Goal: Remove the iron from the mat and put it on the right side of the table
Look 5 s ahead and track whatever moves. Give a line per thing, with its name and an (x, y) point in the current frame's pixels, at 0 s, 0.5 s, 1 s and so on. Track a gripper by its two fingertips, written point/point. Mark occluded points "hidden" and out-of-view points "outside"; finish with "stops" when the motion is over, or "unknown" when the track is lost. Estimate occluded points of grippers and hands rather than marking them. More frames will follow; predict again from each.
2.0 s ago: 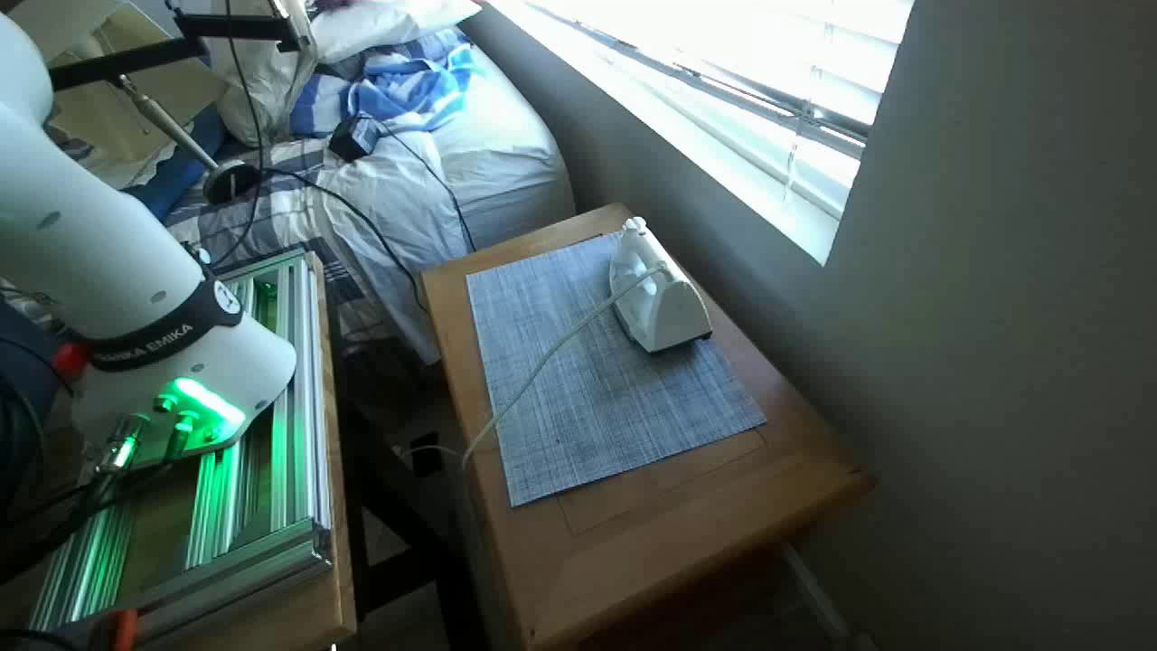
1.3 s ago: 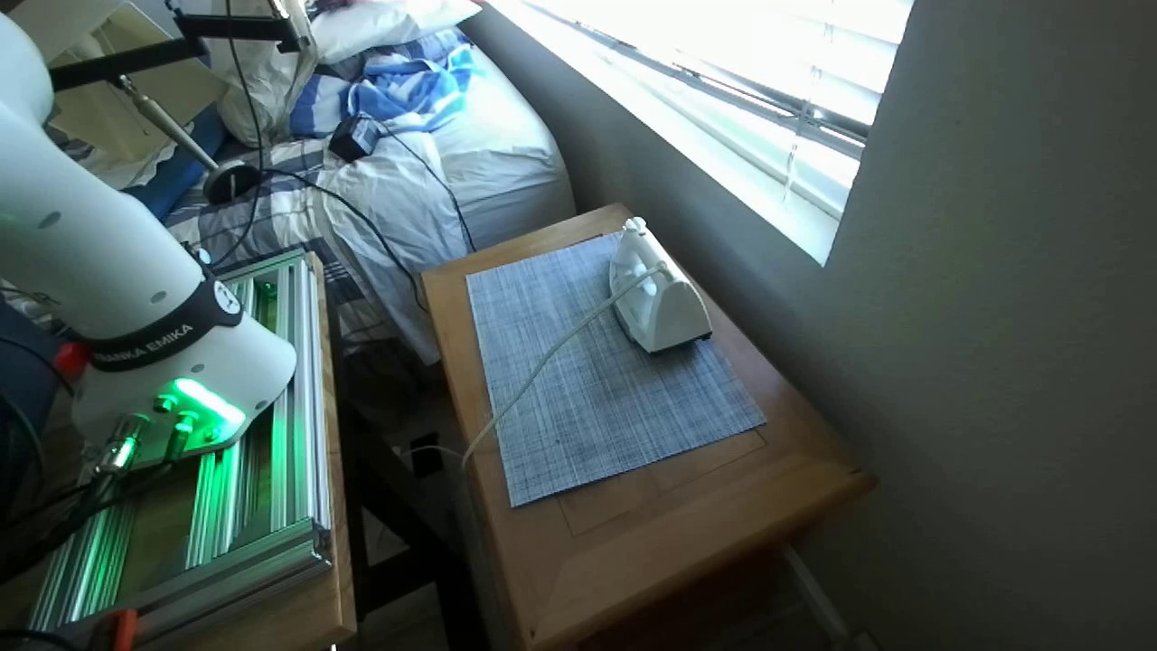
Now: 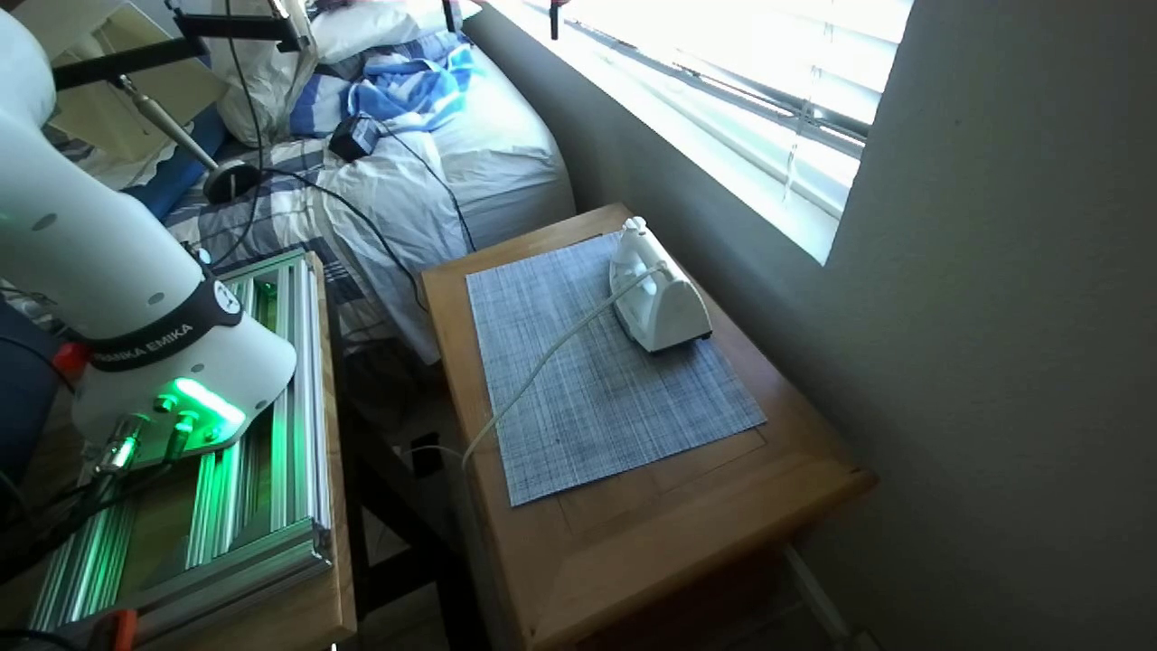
gripper: (557, 39)/(463, 32) (585, 160)/(504, 160) (593, 175)/(515, 177) (596, 201)/(527, 207) (609, 240)/(543, 250) (619, 249)/(555, 262) (641, 243)/(578, 260) (668, 235)/(609, 253) (669, 253)/(613, 268) (659, 268)/(625, 277) (644, 279)/(638, 281)

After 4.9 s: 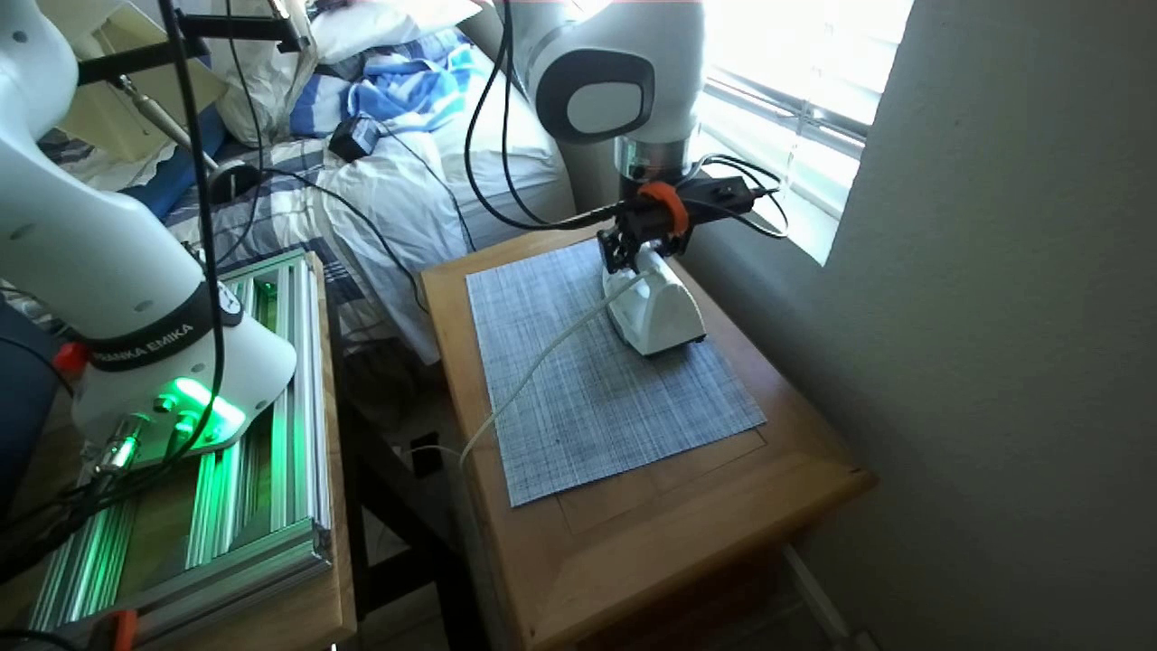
white clothes iron: (651, 293) (646, 291) (627, 289) (599, 302) (573, 312) (568, 363) (634, 414) (651, 433) (667, 452) (682, 470) (682, 470)
gripper: (646, 278)/(637, 280) (635, 281)/(635, 281) (619, 272)/(619, 272) (591, 284)/(591, 284) (567, 289)/(567, 289) (564, 336)/(564, 336) (620, 381)/(620, 381) (663, 411)/(663, 411) (677, 440)/(677, 440) (674, 439)/(674, 439) (689, 445)/(677, 427)

